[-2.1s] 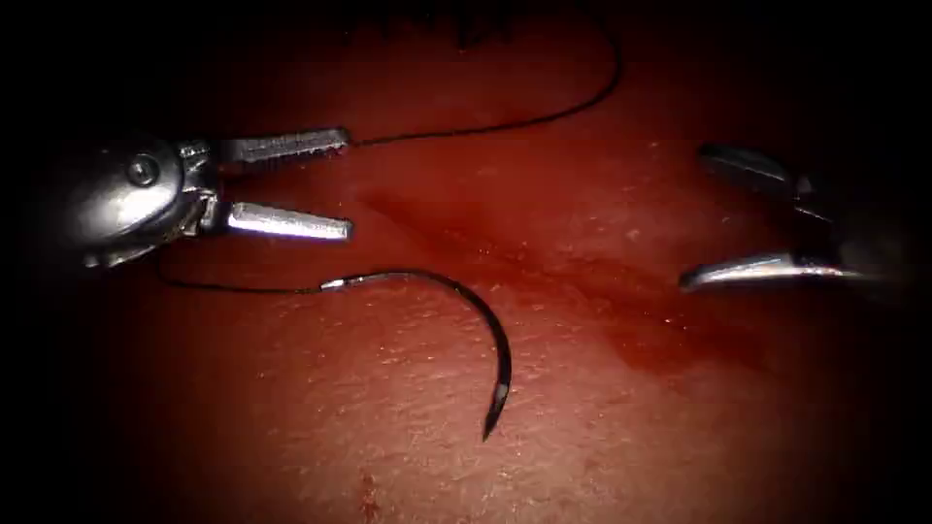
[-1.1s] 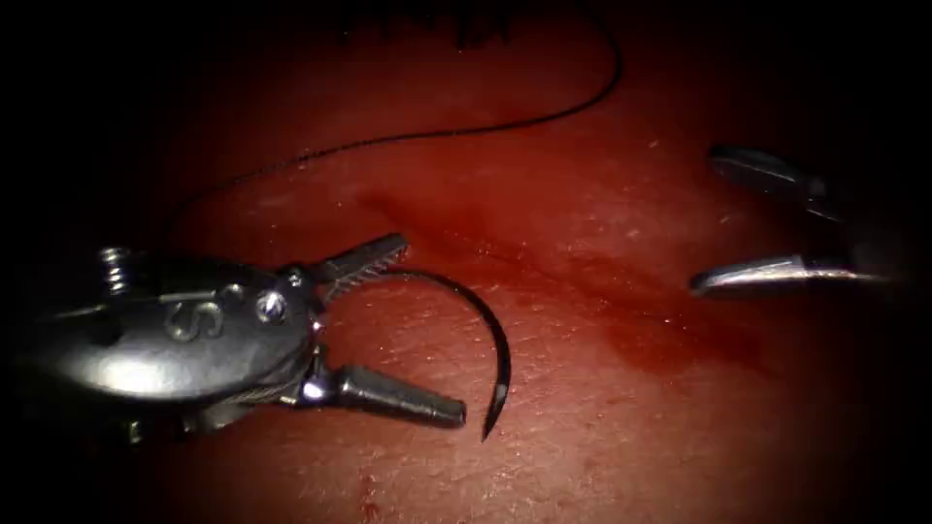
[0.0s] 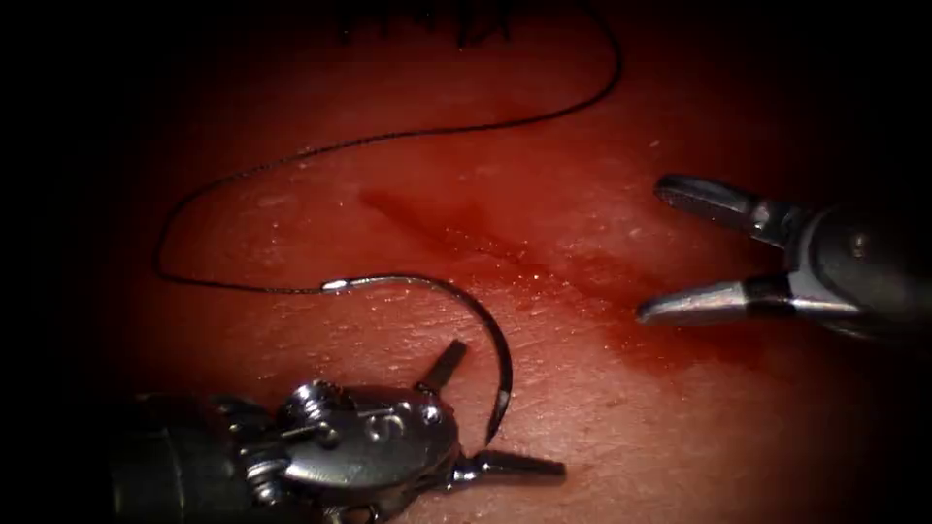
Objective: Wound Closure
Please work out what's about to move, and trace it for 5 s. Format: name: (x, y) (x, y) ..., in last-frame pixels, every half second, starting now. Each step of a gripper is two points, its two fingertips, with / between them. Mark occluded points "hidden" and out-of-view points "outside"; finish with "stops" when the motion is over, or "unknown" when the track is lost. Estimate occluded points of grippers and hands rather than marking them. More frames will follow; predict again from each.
curved metal suture needle: (451, 327) (465, 306) (478, 284) (488, 255) (508, 234) (532, 243) (550, 258) (548, 270) (548, 251) (543, 225) (533, 211)
black suture thread: (376, 151) (410, 130) (444, 108) (488, 51) (536, 31) (555, 31) (556, 38) (542, 42) (555, 36) (588, 29) (619, 29)
left gripper: (462, 345)/(564, 472) (470, 352)/(529, 428) (479, 360)/(495, 384) (467, 354)/(484, 387) (457, 324)/(466, 362) (463, 323)/(469, 360) (471, 331)/(473, 367) (444, 289)/(470, 392) (420, 178)/(472, 379) (461, 114)/(491, 286) (514, 132)/(529, 247)
right gripper: (657, 186)/(638, 313) (643, 194)/(623, 320) (629, 202)/(609, 327) (635, 196)/(596, 304) (611, 203)/(576, 309) (576, 201)/(540, 311) (557, 200)/(522, 290) (555, 205)/(537, 241) (567, 169)/(554, 208) (569, 128)/(562, 174) (568, 106)/(566, 157)

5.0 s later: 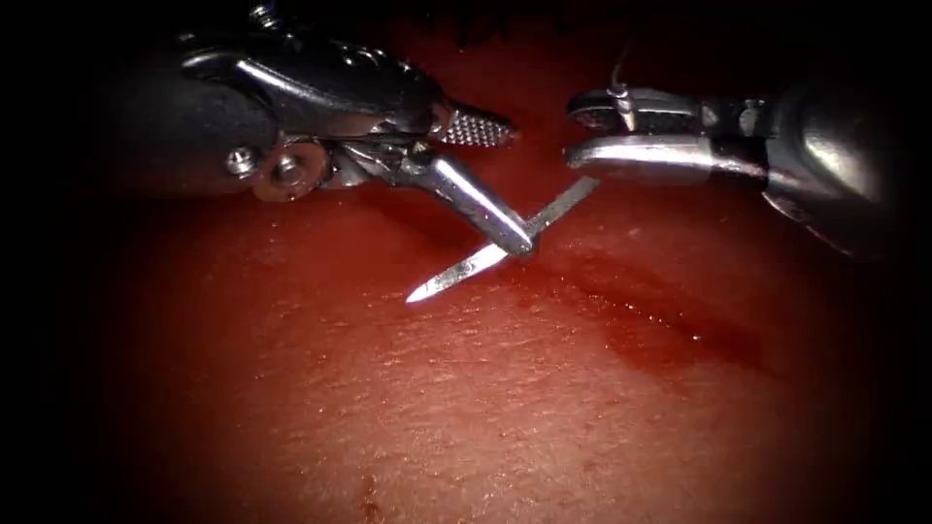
curved metal suture needle: (533, 211) (512, 235) (513, 243) (510, 226) (539, 223) (539, 218) (533, 236) (533, 233) (540, 233) (538, 224) (495, 137)
black suture thread: (619, 29) (619, 56) (626, 70) (610, 56) (663, 61) (660, 51) (660, 65) (669, 62) (666, 63) (638, 70) (515, 56)
left gripper: (514, 132)/(529, 247) (525, 186)/(533, 268) (529, 240)/(524, 306) (546, 271)/(539, 293) (575, 261)/(575, 274) (580, 240)/(584, 256) (583, 237)/(589, 257) (579, 232)/(588, 253) (566, 232)/(586, 270) (486, 209)/(562, 335) (449, 252)/(473, 301)
right gripper: (568, 106)/(566, 157) (538, 139)/(536, 189) (539, 150)/(537, 201) (527, 131)/(525, 195) (529, 84)/(517, 229) (576, 74)/(532, 188) (592, 77)/(534, 165) (556, 100)/(512, 158) (534, 117)/(509, 148) (528, 108)/(508, 140) (473, 45)/(461, 71)

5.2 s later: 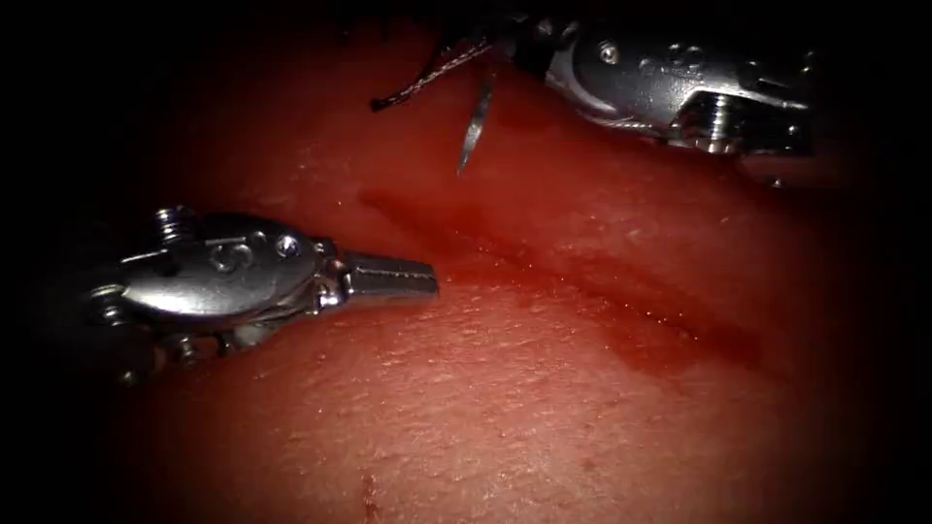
curved metal suture needle: (478, 102) (465, 124) (452, 147) (434, 179) (434, 190) (433, 211) (441, 233) (441, 234) (441, 242) (441, 249) (441, 252)
black suture thread: (466, 51) (462, 106) (458, 160) (454, 218) (475, 218) (485, 230) (484, 253) (482, 253) (481, 261) (479, 268) (478, 269)
left gripper: (434, 269)/(437, 287) (423, 263)/(431, 288) (412, 256)/(425, 289) (398, 239)/(412, 281) (395, 246)/(409, 280) (395, 252)/(408, 279) (392, 255)/(405, 277) (396, 258)/(405, 277) stops
right gripper: (451, 20)/(443, 44) (441, 41)/(431, 68) (430, 62)/(420, 93) (412, 99)/(405, 131) (415, 119)/(403, 150) (408, 148)/(395, 179) (422, 169)/(408, 201) (427, 173)/(412, 205) (429, 183)/(412, 216) (431, 193)/(412, 226) (431, 198)/(412, 233)

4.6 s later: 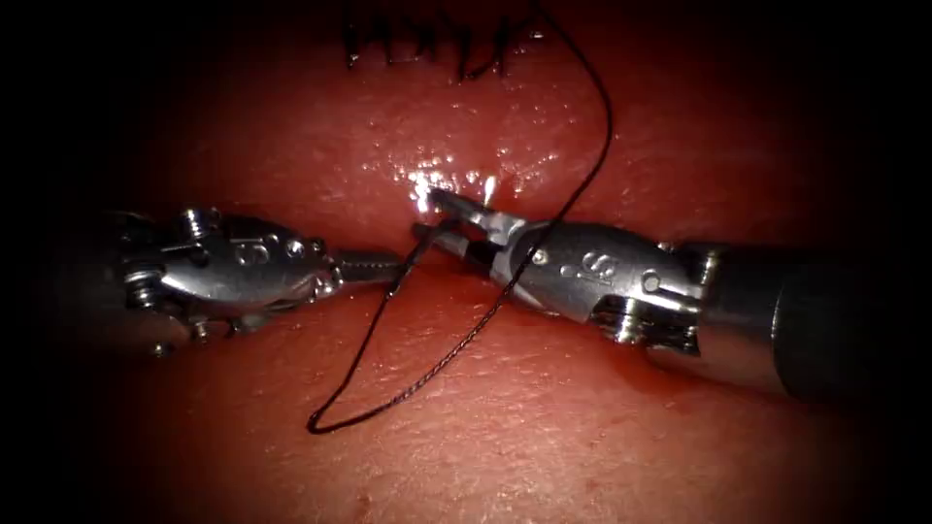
curved metal suture needle: (441, 250) (442, 252) (444, 254) (443, 242) (442, 226) (440, 211) (438, 210) (440, 223) (453, 194) (467, 164) (476, 144)
black suture thread: (479, 269) (478, 269) (479, 266) (477, 255) (475, 243) (472, 232) (468, 231) (460, 253) (475, 218) (495, 196) (495, 112)
left gripper: (399, 259)/(405, 274) (399, 259)/(405, 274) (399, 260)/(405, 274) (402, 264)/(408, 279) (406, 269)/(412, 285) (409, 272)/(414, 290) (409, 272)/(414, 290) (411, 272)/(415, 290) (414, 259)/(418, 277) (424, 274)/(427, 290) (411, 287)/(414, 303)
right gripper: (431, 195)/(412, 229) (433, 199)/(414, 233) (440, 205)/(422, 237) (441, 186)/(423, 237) (440, 159)/(422, 236) (437, 130)/(417, 229) (416, 121)/(399, 210) (424, 153)/(417, 188) (438, 121)/(428, 153) (451, 96)/(438, 130) (462, 71)/(444, 102)

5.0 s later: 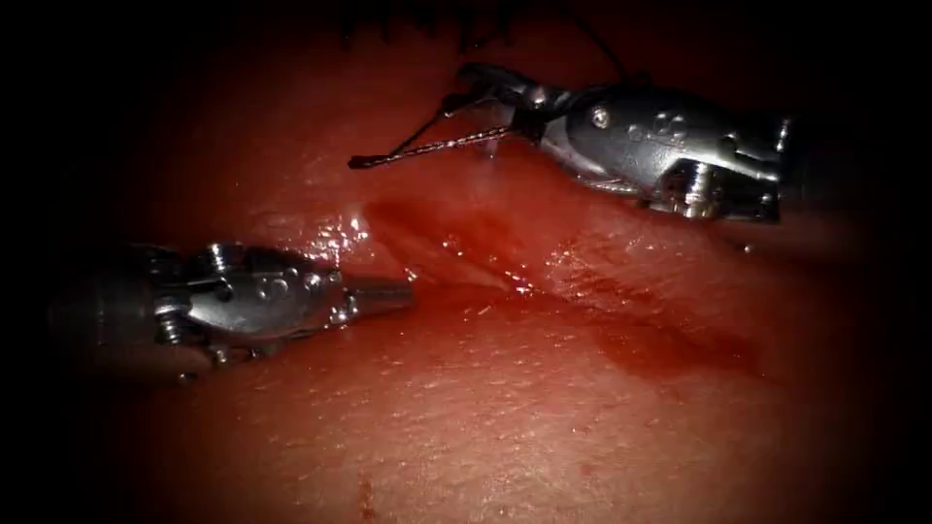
curved metal suture needle: (476, 144) (480, 141) (477, 148) (469, 159) (457, 178) (443, 202) (436, 212) (443, 200) (449, 188) (451, 189) (447, 209)
black suture thread: (495, 112) (578, 68) (612, 55) (607, 60) (598, 61) (588, 61) (581, 58) (576, 50) (571, 41) (572, 41) (582, 52)
left gripper: (411, 287)/(414, 303) (403, 290)/(406, 306) (395, 291)/(398, 307) (391, 291)/(394, 307) stops
right gripper: (462, 71)/(444, 102) (465, 61)/(447, 85) (456, 73)/(442, 90) (444, 91)/(433, 104) (430, 114)/(420, 128) (414, 148)/(403, 161) (413, 152)/(396, 172) (432, 114)/(403, 151) (451, 75)/(411, 130) (456, 67)/(412, 125) (437, 103)/(406, 144)

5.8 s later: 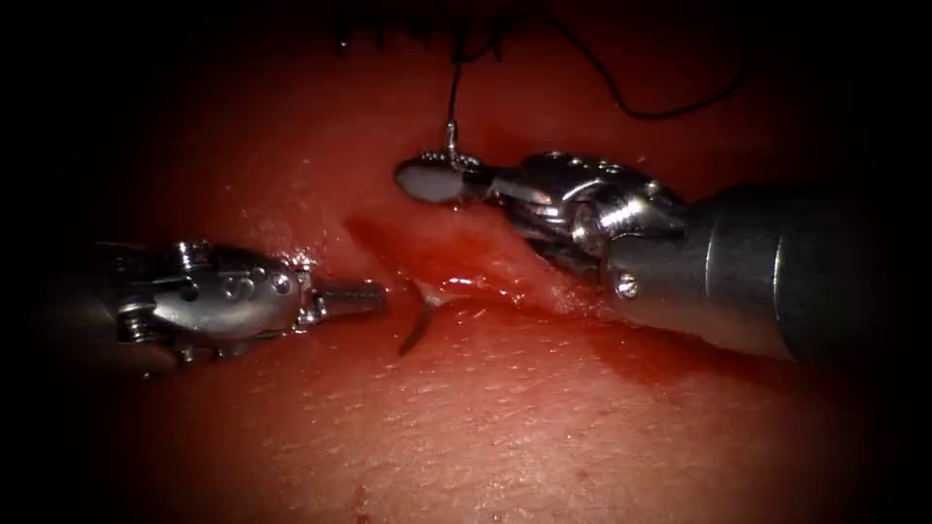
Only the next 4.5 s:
curved metal suture needle: (440, 242) (448, 221) (451, 213) (451, 210) (452, 212) (445, 226) (413, 258) (360, 291) (326, 226) (323, 124)
black suture thread: (597, 70) (599, 62) (600, 58) (600, 60) (599, 61) (588, 61) (573, 69) (571, 87) (547, 93) (510, 87)
left gripper: (383, 290)/(386, 307) (390, 295)/(392, 318) (399, 261)/(407, 329) (426, 248)/(433, 325) (451, 257)/(452, 316) (453, 266)/(444, 302) (420, 274)/(406, 307) (364, 298)/(344, 335) (325, 235)/(307, 278) (322, 141)/(312, 186)
right gripper: (408, 160)/(396, 175) (477, 114)/(445, 153) (533, 92)/(495, 140) (534, 101)/(497, 149) (527, 110)/(490, 159) (524, 114)/(487, 164) (522, 121)/(485, 172) (522, 130)/(485, 184) (516, 159)/(479, 220) (504, 194)/(469, 265)

